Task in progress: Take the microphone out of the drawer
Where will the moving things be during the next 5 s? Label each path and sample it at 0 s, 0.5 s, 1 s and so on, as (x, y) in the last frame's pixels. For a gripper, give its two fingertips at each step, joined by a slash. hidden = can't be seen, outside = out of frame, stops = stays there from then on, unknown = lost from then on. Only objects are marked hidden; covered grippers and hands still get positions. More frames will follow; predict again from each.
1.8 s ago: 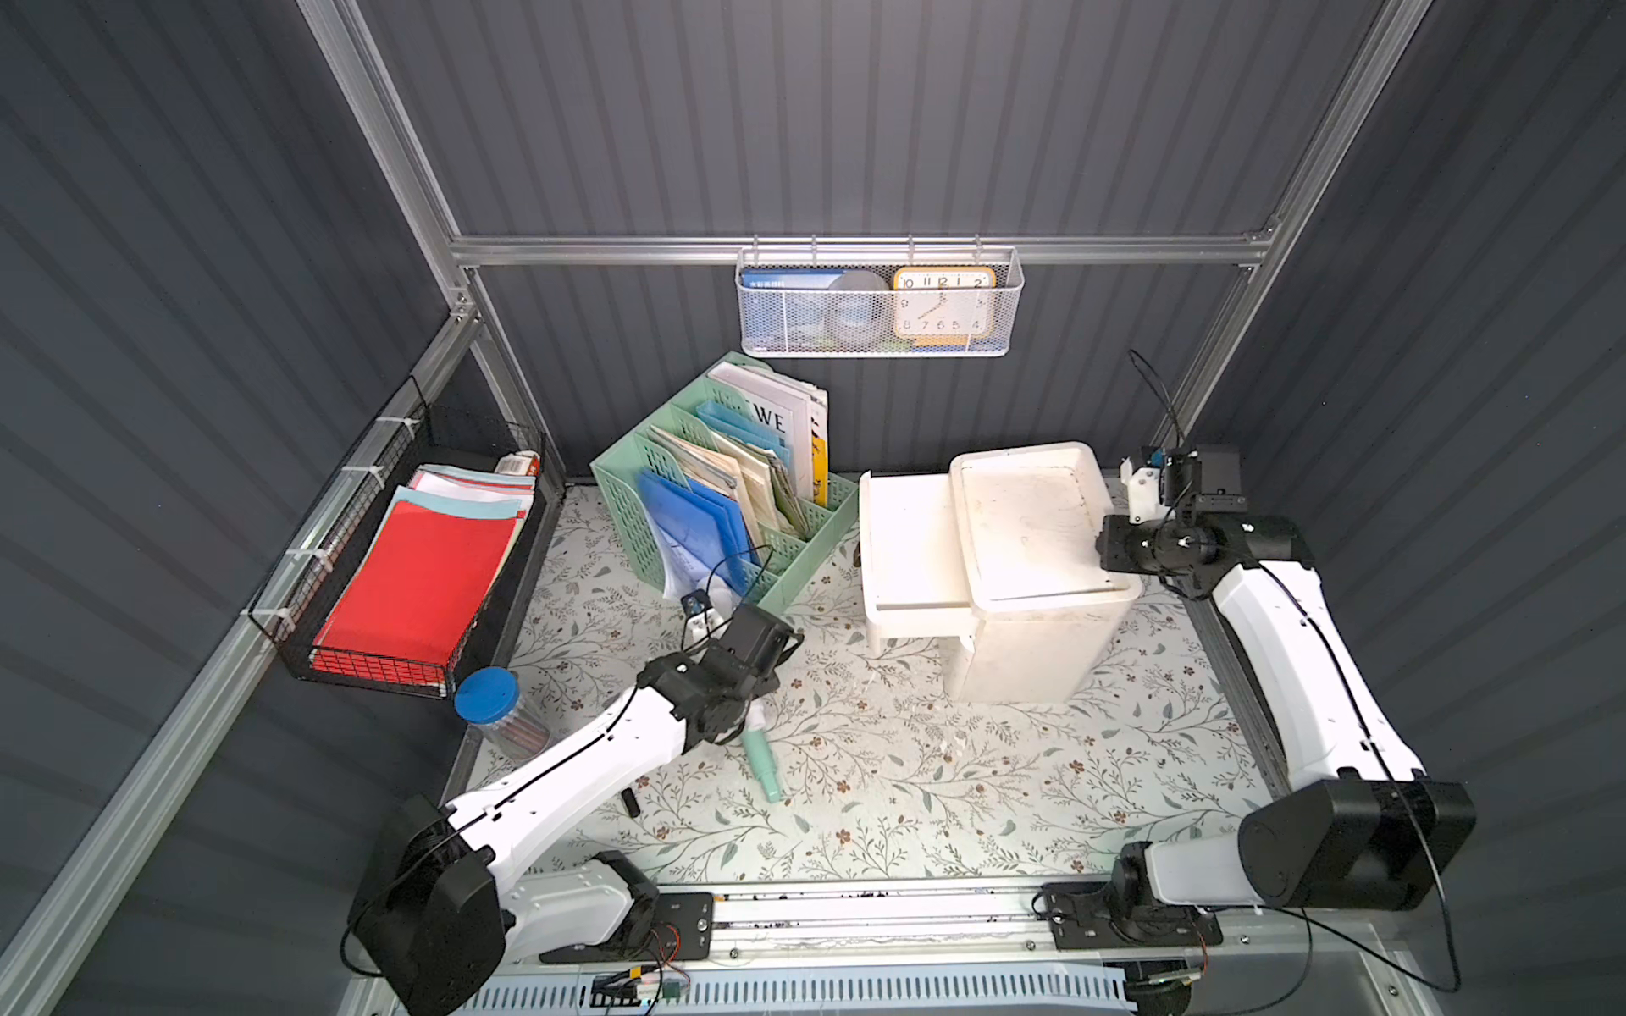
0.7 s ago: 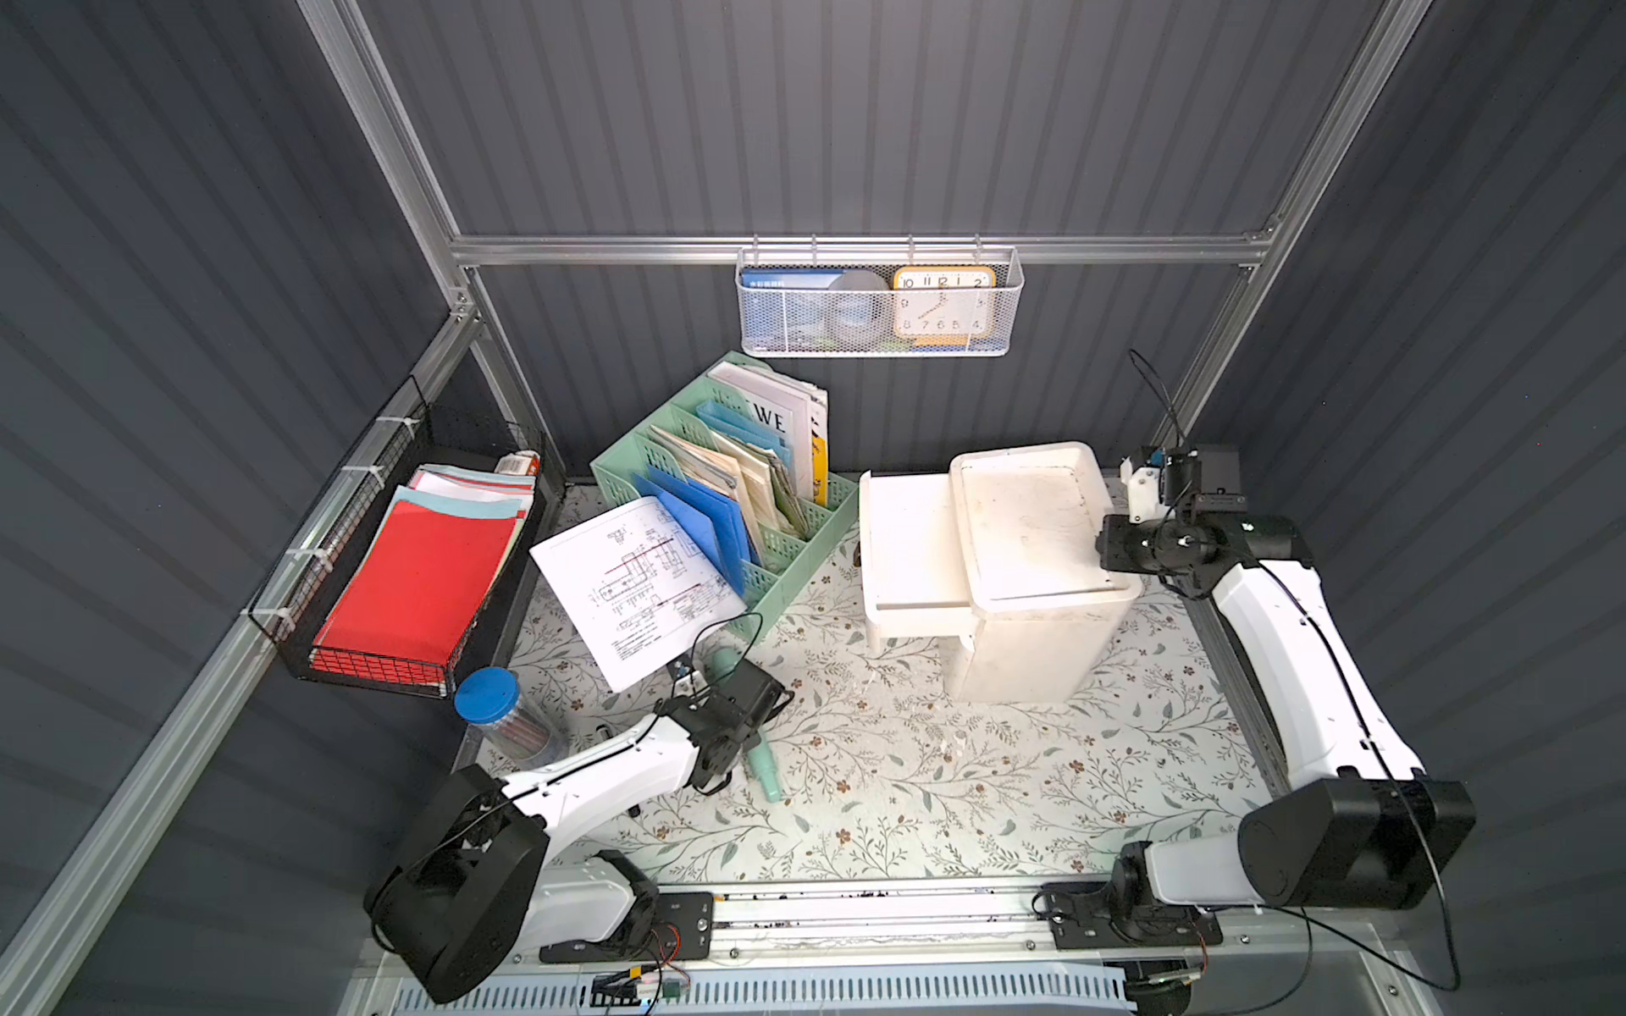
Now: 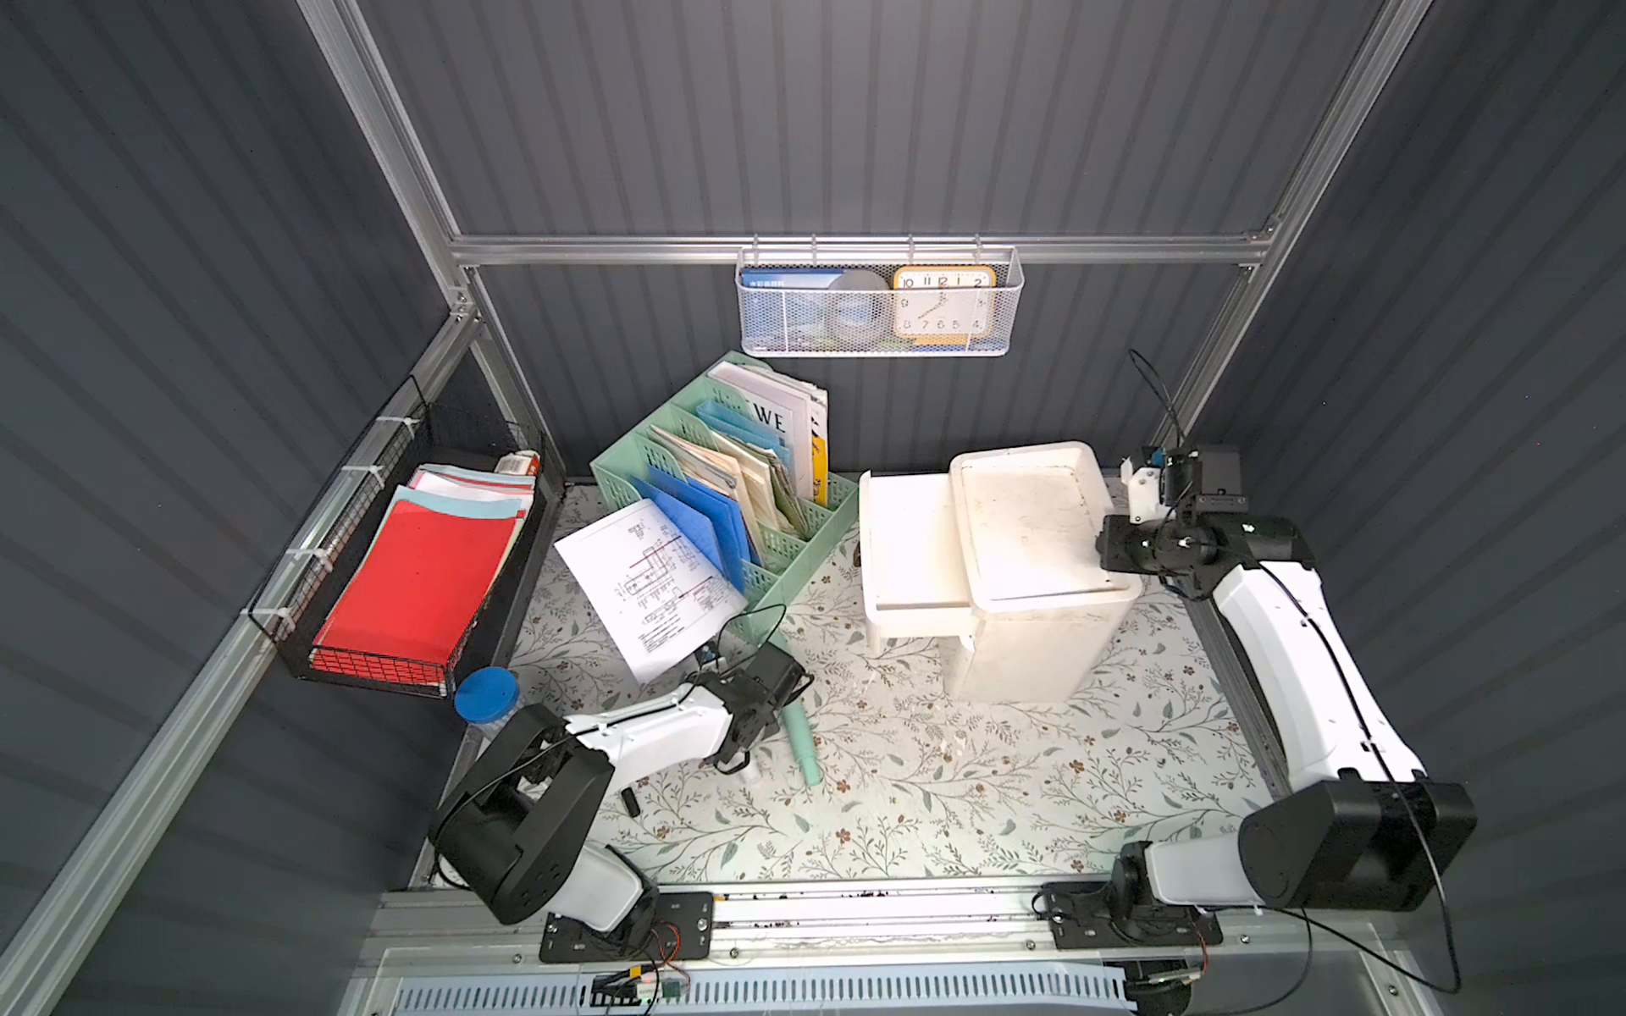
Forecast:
green microphone: (793, 714) (851, 693) (907, 698) (927, 698) (920, 698) (910, 698) stops
printed paper sheet: (650, 587) (650, 584) (683, 544) stops
white plastic drawer: (925, 554) (925, 554) (925, 554) (925, 554) (925, 554) (930, 553) (935, 552) (960, 551) (995, 549) (1015, 549) (1020, 549)
robot's left gripper: (713, 733)/(751, 715) (704, 730)/(762, 705) (729, 670)/(788, 646) (742, 613)/(802, 588) (798, 534)/(827, 524) (834, 547)/(834, 547) (858, 549)/(858, 549) (890, 538)/(890, 538) (929, 541)/(929, 541) (951, 541)/(951, 541) (944, 545)/(955, 540)

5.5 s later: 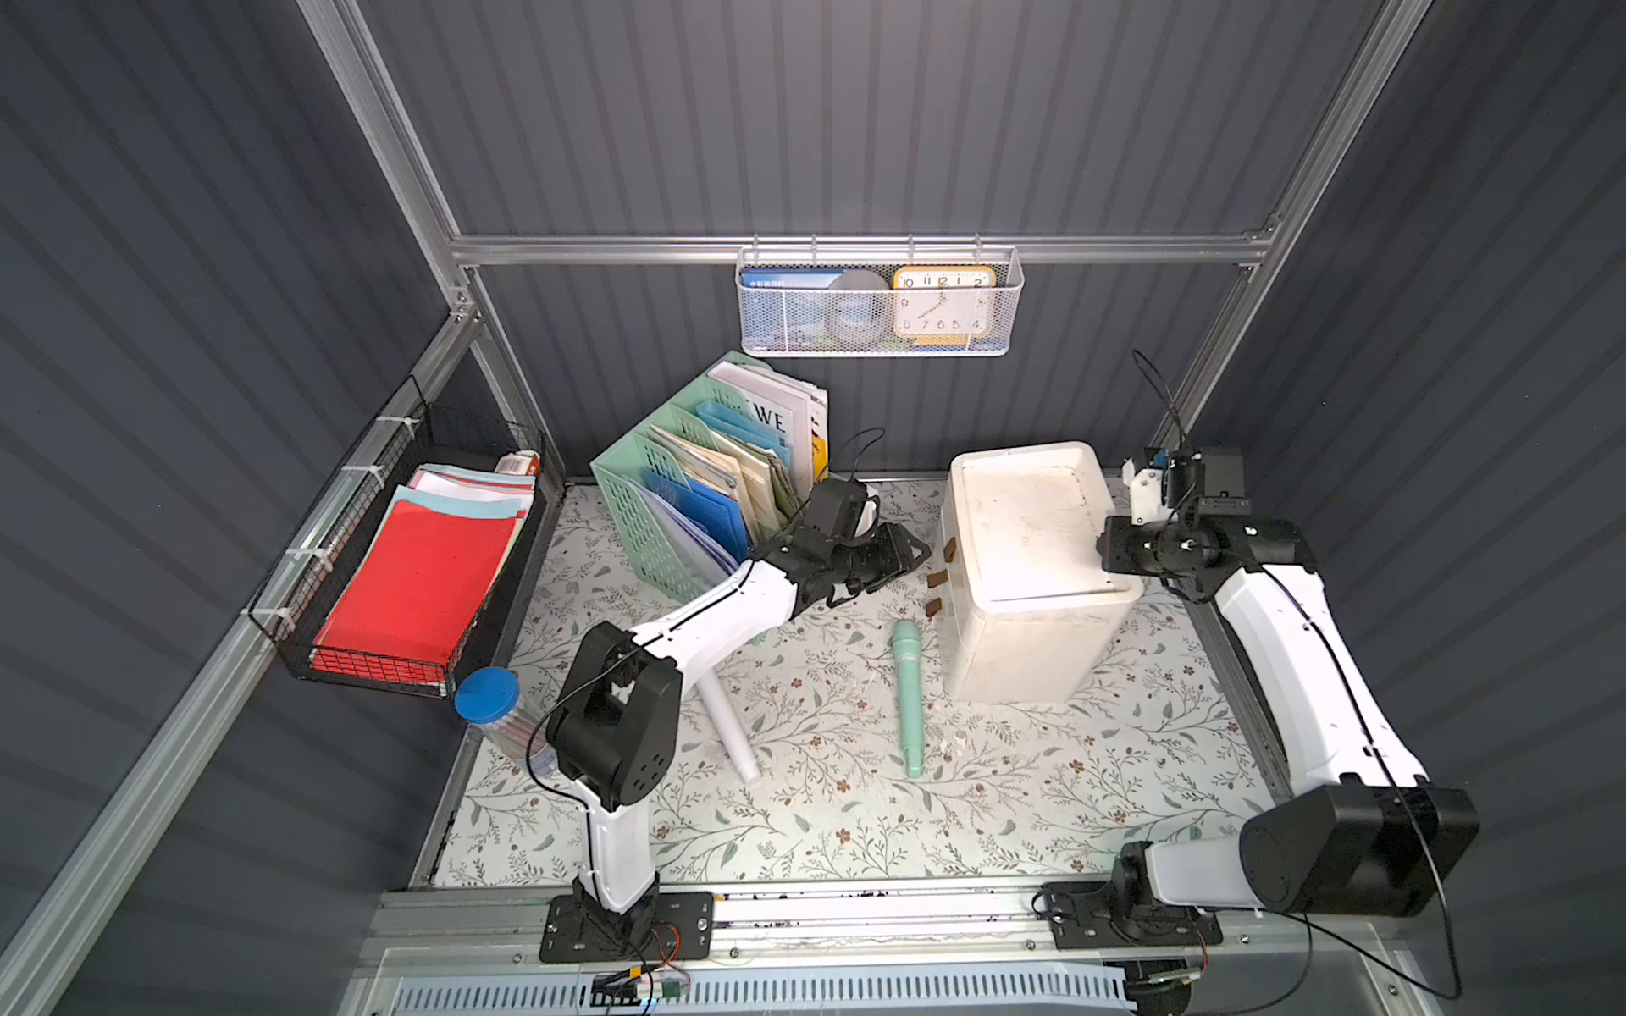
white plastic drawer: (1006, 582) (1006, 582) (1006, 582) (1006, 582) (1006, 582) (1003, 582) (977, 582) (947, 582) (933, 582) stops
robot's left gripper: (908, 564)/(929, 553) (911, 583)/(933, 565) (921, 588)/(939, 568) (927, 593)/(942, 575) (934, 583)/(937, 579) (933, 582)/(933, 582) (900, 577)/(900, 577) (860, 574)/(860, 574) (843, 574)/(843, 574) (825, 550)/(845, 535) (864, 518)/(888, 510)

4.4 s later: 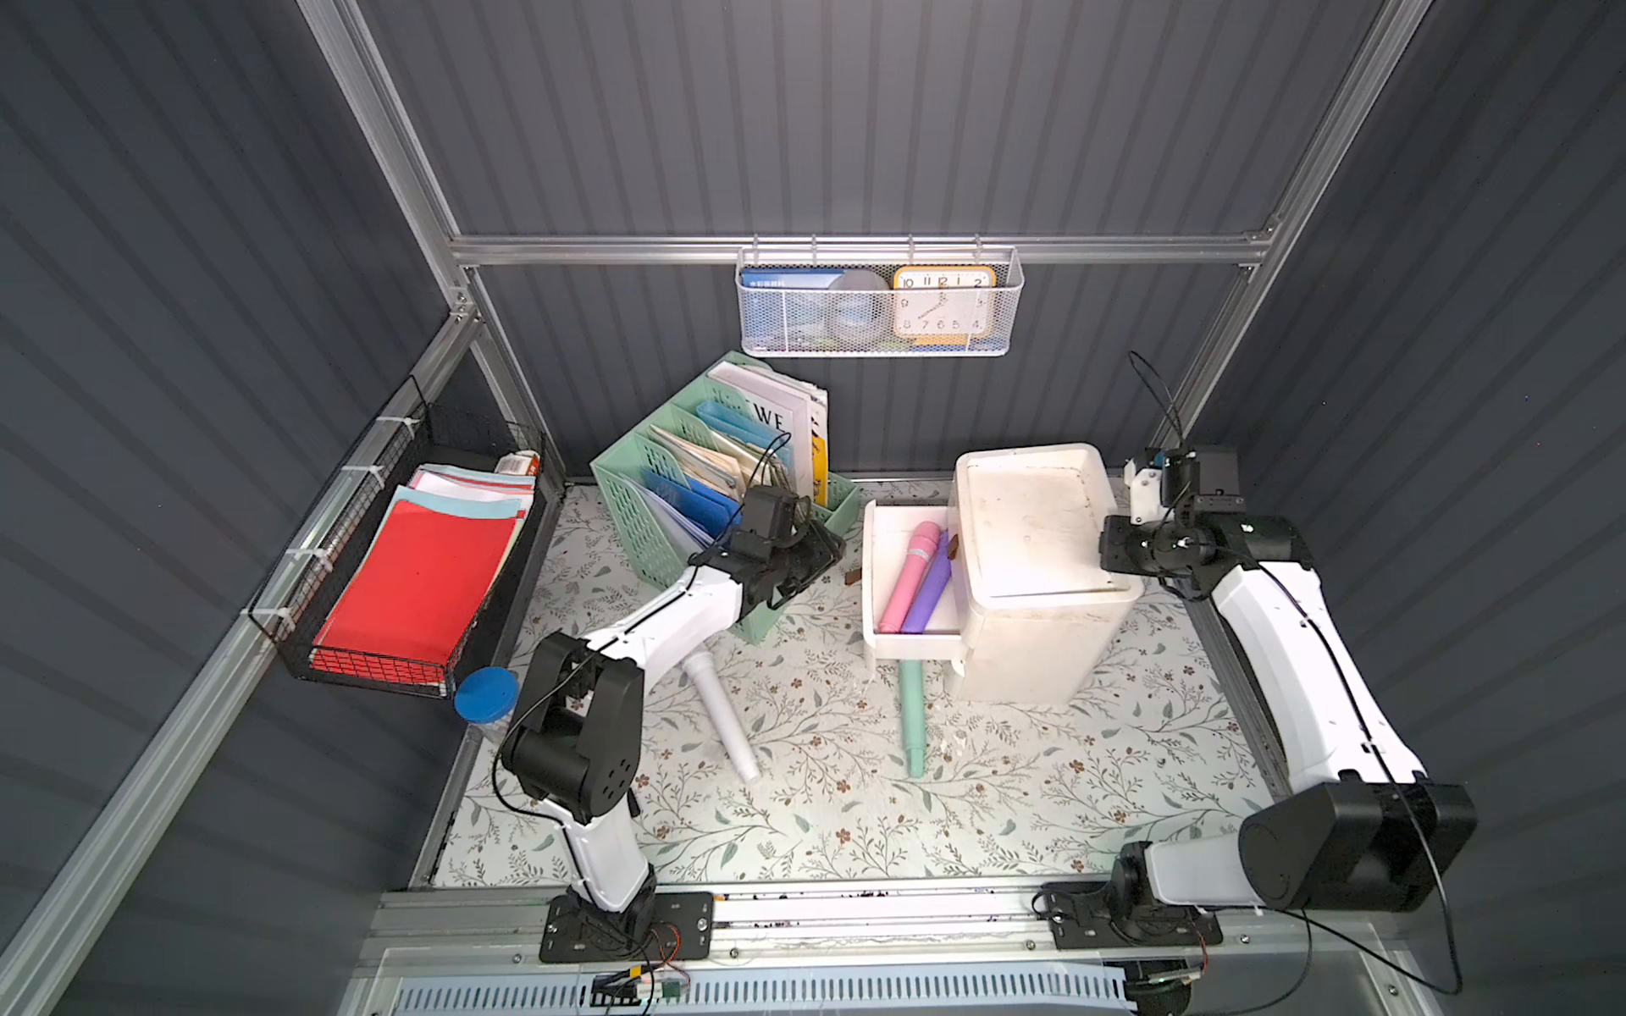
pink microphone: (910, 577) (910, 577) (910, 577) (910, 577) (910, 577) (910, 577) (911, 577) (912, 566) (891, 533) (851, 545) (820, 611)
robot's left gripper: (824, 559)/(843, 543) (853, 521)/(877, 511) (887, 537)/(912, 535) (899, 559)/(925, 561) (897, 565)/(922, 570) (901, 580)/(926, 585) (904, 580)/(923, 584) (915, 555)/(935, 556) (885, 518)/(905, 515) (842, 535)/(862, 532) (807, 612)/(827, 608)

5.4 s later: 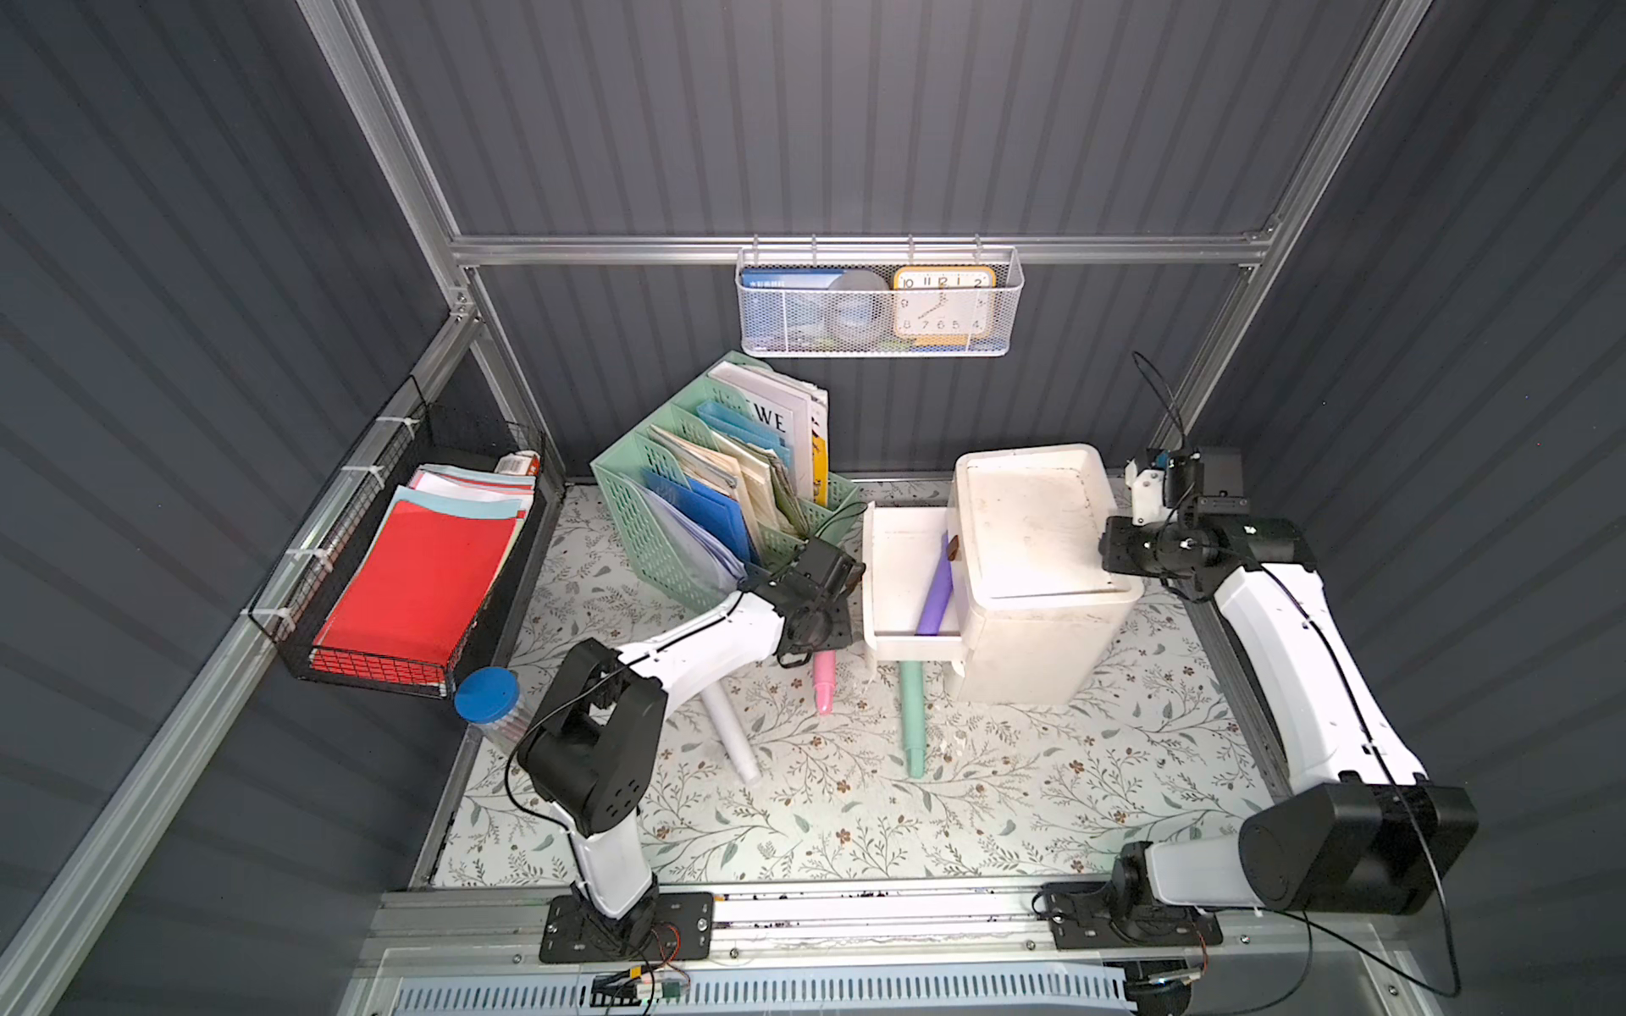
pink microphone: (826, 638) (823, 656) (821, 671) (819, 674) (810, 678) (796, 678) stops
robot's left gripper: (816, 631)/(836, 628) (809, 665)/(829, 663) (811, 669)/(834, 668) (804, 669)/(836, 667) (797, 655)/(831, 652) (815, 590)/(851, 586) (863, 550)/(898, 550) (897, 569)/(929, 570) (914, 580)/(945, 581) (919, 584)/(949, 587) (924, 590)/(953, 595)

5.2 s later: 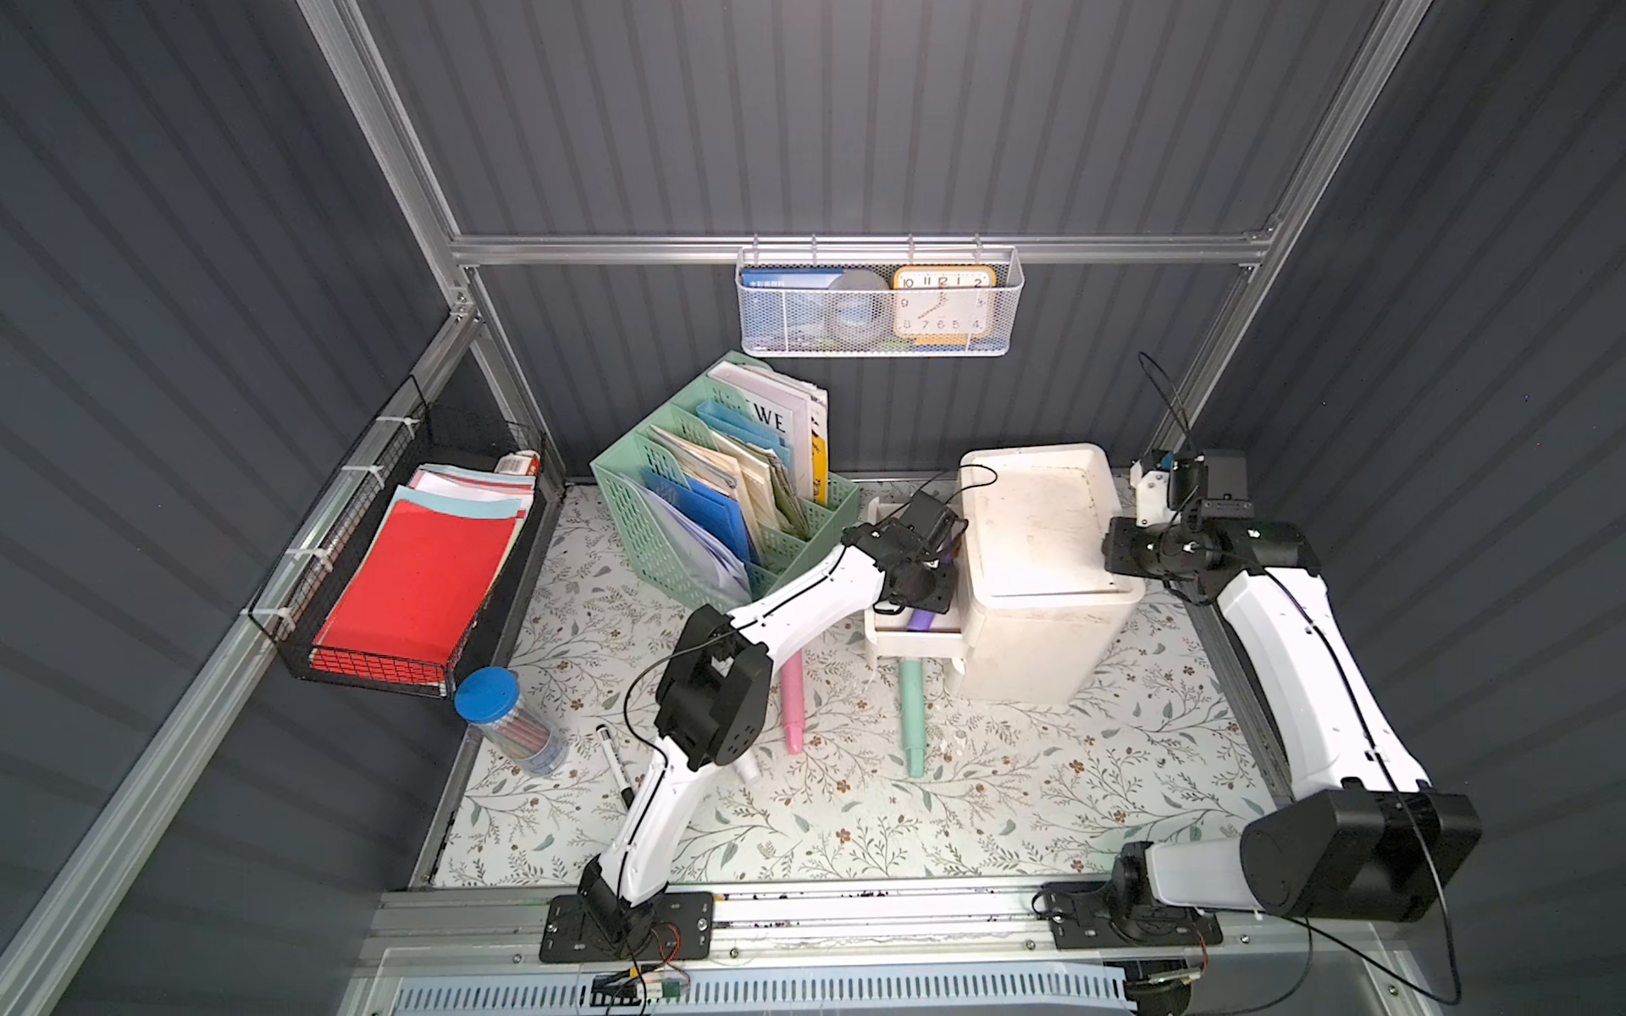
purple microphone: (935, 579) (935, 579) (932, 579) (932, 577) (920, 559) (904, 539) (858, 554) (832, 615) (823, 655) (826, 665) (823, 678)
robot's left gripper: (925, 591)/(948, 595) (922, 590)/(942, 594) (919, 592)/(939, 594) (919, 584)/(939, 584) (915, 568)/(935, 567) (904, 549)/(925, 547) (839, 563)/(861, 561) (814, 629)/(835, 628) (813, 663)/(834, 661) (816, 676)/(837, 674) (812, 690)/(835, 688)

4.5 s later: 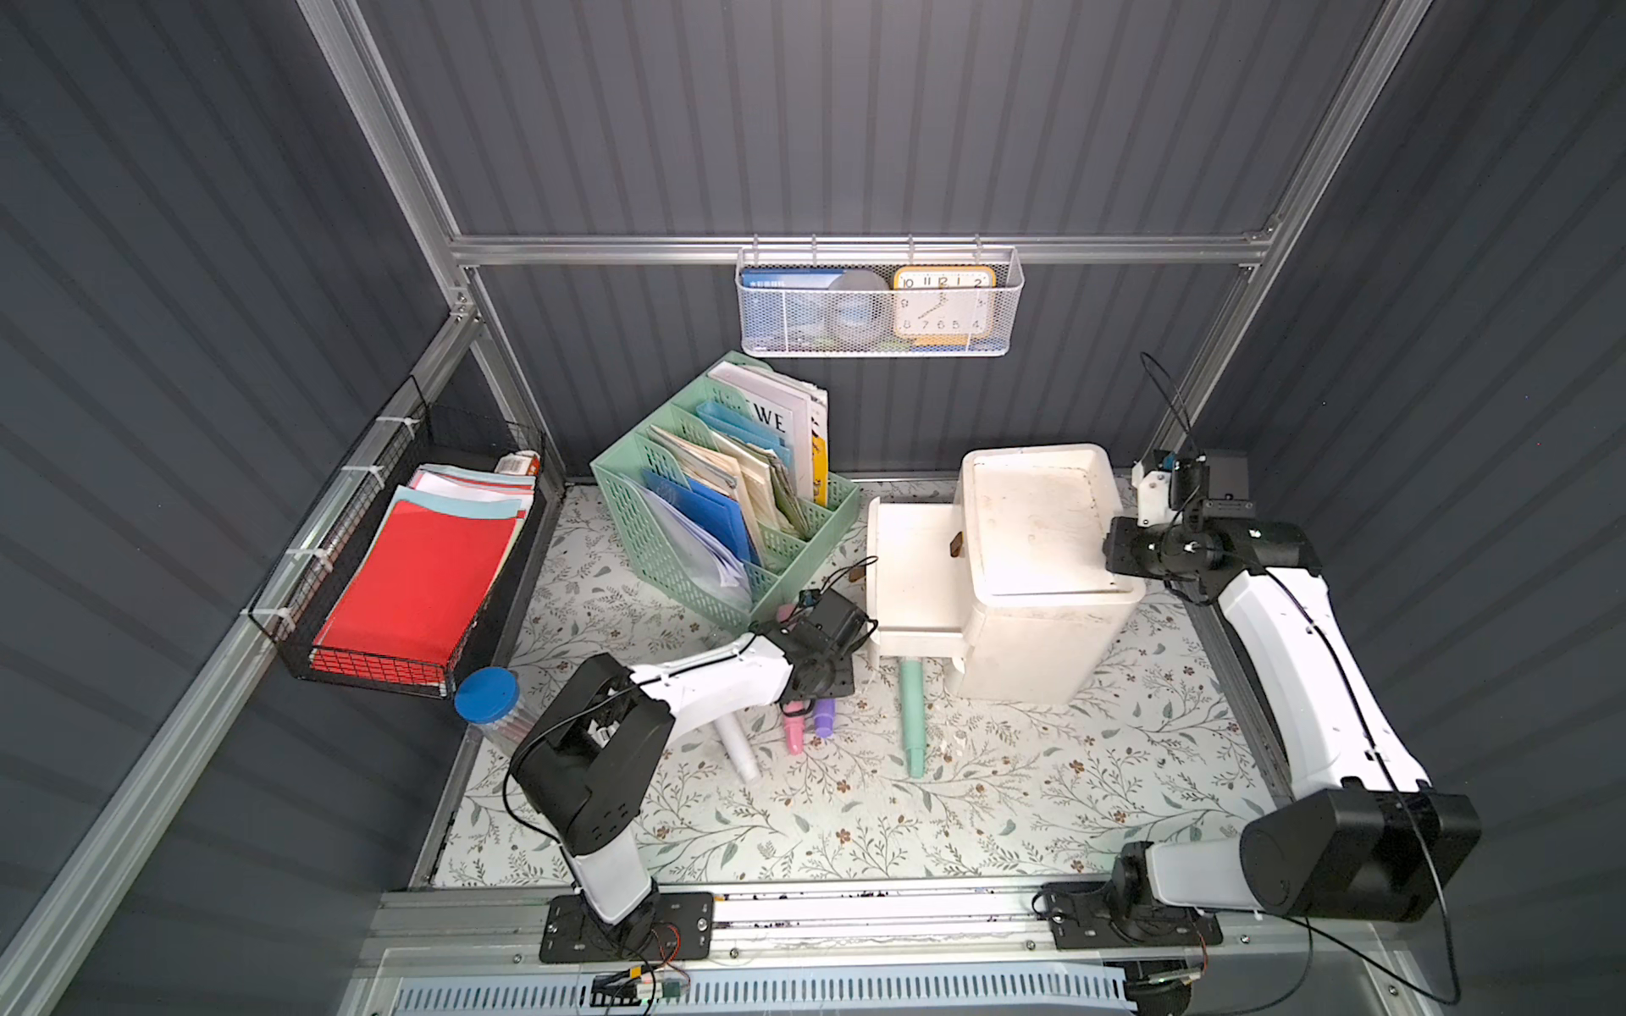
white plastic drawer: (925, 579) (925, 579) (925, 579) (925, 579) (925, 579) (930, 577) (963, 577) (1004, 577) stops
robot's left gripper: (816, 676)/(837, 674) (812, 690)/(835, 688) (808, 676)/(838, 674) (816, 575)/(820, 574) (857, 566)/(857, 566) (868, 573)/(868, 573) (902, 574)/(902, 574) (938, 579)/(938, 579) (954, 586)/(954, 586) (956, 585)/(956, 585) (926, 602)/(941, 594)

